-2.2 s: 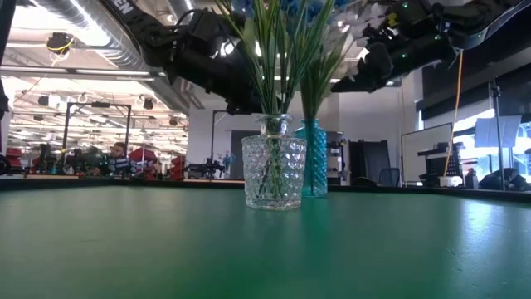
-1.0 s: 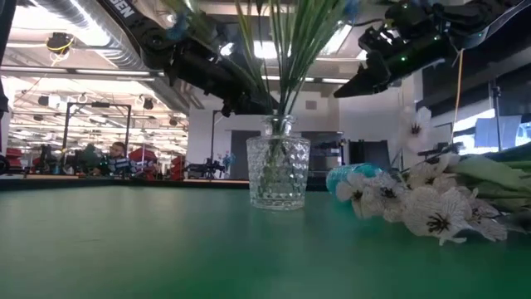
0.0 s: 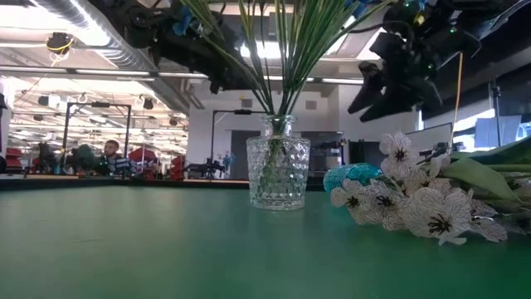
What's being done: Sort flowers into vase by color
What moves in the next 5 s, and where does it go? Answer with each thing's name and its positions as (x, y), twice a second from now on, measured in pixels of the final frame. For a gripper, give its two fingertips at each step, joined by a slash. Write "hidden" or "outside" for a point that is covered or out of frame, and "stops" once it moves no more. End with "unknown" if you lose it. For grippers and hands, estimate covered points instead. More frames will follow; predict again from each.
robot's left gripper: (257, 86)/(261, 81) (257, 88)/(260, 82) (258, 88)/(260, 82) (233, 64)/(237, 59) (190, 17)/(188, 6) (153, 95)/(148, 82) (165, 98)/(156, 87) (201, 113)/(190, 98) (256, 130)/(259, 116) (259, 129)/(263, 112) (265, 125)/(270, 111)
robot's right gripper: (358, 117)/(348, 110) (376, 127)/(357, 114) (373, 149)/(350, 129) (360, 86)/(350, 69) (366, 21)/(367, 29) (370, 8)/(370, 19) (369, 8)/(370, 18) (370, 8)/(370, 19) (371, 6)/(369, 18) (364, 21)/(362, 31) (357, 13)/(356, 24)

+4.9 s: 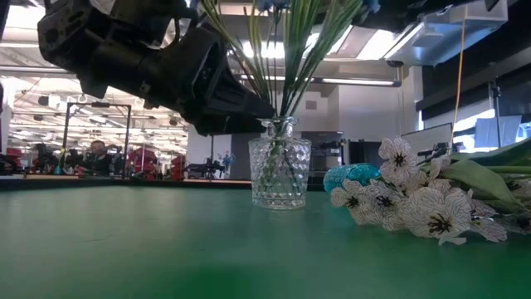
clear glass vase: (280, 167) (280, 167) (283, 166) (288, 166) (304, 166) (312, 168) (284, 169) (209, 169) (175, 169) (169, 169) (167, 169)
bunch of blue flowers: (287, 51) (287, 51) (294, 51) (306, 50) (338, 51) (341, 54) (313, 59) (232, 74) (190, 83) (179, 83) (172, 81)
robot's left gripper: (265, 126)/(270, 112) (258, 139)/(263, 129) (272, 120)/(280, 101) (271, 147)/(284, 132) (300, 155)/(318, 142) (298, 156)/(313, 146) (272, 162)/(288, 156) (196, 161)/(209, 155) (161, 165)/(174, 158) stops
robot's right gripper: (357, 13)/(356, 24) (358, 14)/(356, 25) (358, 14)/(356, 25) (358, 15)/(356, 26) (359, 19)/(357, 29) (359, 20)/(358, 31) (360, 22)/(358, 33) (360, 23)/(358, 33) (359, 20)/(357, 31) (360, 22)/(358, 33) (361, 26)/(359, 37)

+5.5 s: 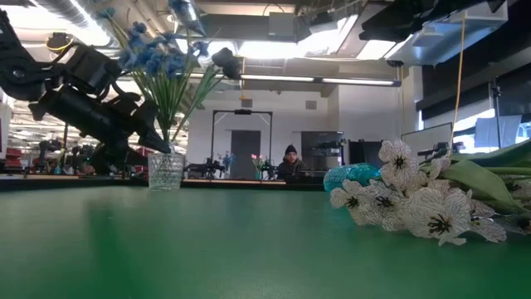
teal glass vase: (354, 184) (354, 184) (354, 184) (354, 184) (354, 184) (354, 184) (354, 184) (354, 184) (354, 184) (358, 184) (367, 180)
robot's left gripper: (151, 164)/(168, 153) (148, 162)/(166, 148) (130, 170)/(149, 163) (136, 172)/(146, 148) (108, 185)/(113, 165) (119, 142)/(113, 116) (188, 40)/(177, 16) (228, 65)/(231, 44) (230, 73)/(236, 51) (225, 79)/(231, 55) (217, 73)/(218, 44)
robot's right gripper: (362, 27)/(359, 38) (362, 27)/(359, 37) (362, 27)/(359, 38) (368, 56)/(361, 62) (365, 63)/(353, 70) (365, 64)/(353, 68) (373, 78)/(358, 76) (386, 129)/(356, 110) (384, 161)/(350, 144) (374, 181)/(337, 169) (377, 201)/(343, 191)

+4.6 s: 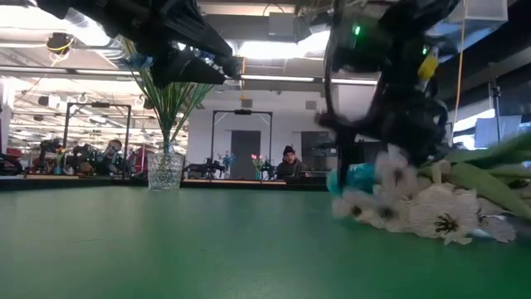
teal glass vase: (358, 184) (359, 167) (322, 98) (309, 105) (297, 111) (298, 141) (298, 161) stops
bunch of white and pink flowers: (442, 194) (411, 157) (309, 7) (310, 15) (311, 23) (306, 54) (303, 74) stops
robot's left gripper: (223, 78)/(228, 53) (215, 72)/(215, 43) outside outside (156, 53)/(158, 32) (188, 54)/(184, 35) (190, 55)/(187, 41) (189, 56)/(187, 44) (187, 66)/(185, 53) (185, 71)/(183, 59) (184, 78)/(183, 67)
robot's right gripper: (377, 192)/(339, 181) (367, 193)/(332, 180) (327, 97)/(295, 92) (274, 29)/(257, 39) (287, 94)/(288, 102) (290, 132)/(295, 137) (288, 152)/(294, 155) (286, 149)/(296, 156) (285, 147)/(295, 155) (300, 137)/(309, 147) (337, 110)/(342, 123)

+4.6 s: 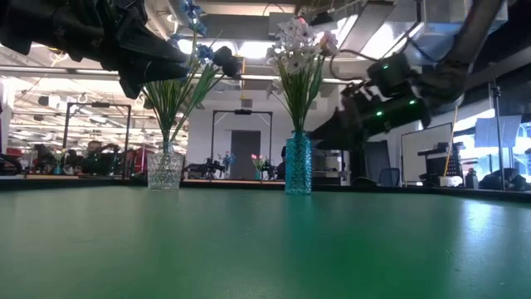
bunch of blue flowers: (169, 81) (169, 81) (169, 81) (165, 80) (160, 78) stops
robot's left gripper: (185, 71)/(183, 59) (184, 77)/(183, 65) (192, 61)/(192, 60) (169, 40)/(169, 40) (147, 55)/(147, 55) (141, 77)/(141, 77) (129, 43)/(129, 43) (107, 56)/(107, 56) (125, 84)/(125, 84) (137, 96)/(137, 96) (137, 94)/(137, 94)
robot's right gripper: (307, 136)/(315, 146) (345, 103)/(349, 116) (379, 54)/(378, 57) (416, 32)/(416, 33) (436, 46)/(436, 46) (431, 74)/(430, 74) (430, 76)/(430, 76) (428, 77)/(428, 78) (425, 78)/(425, 79) stops

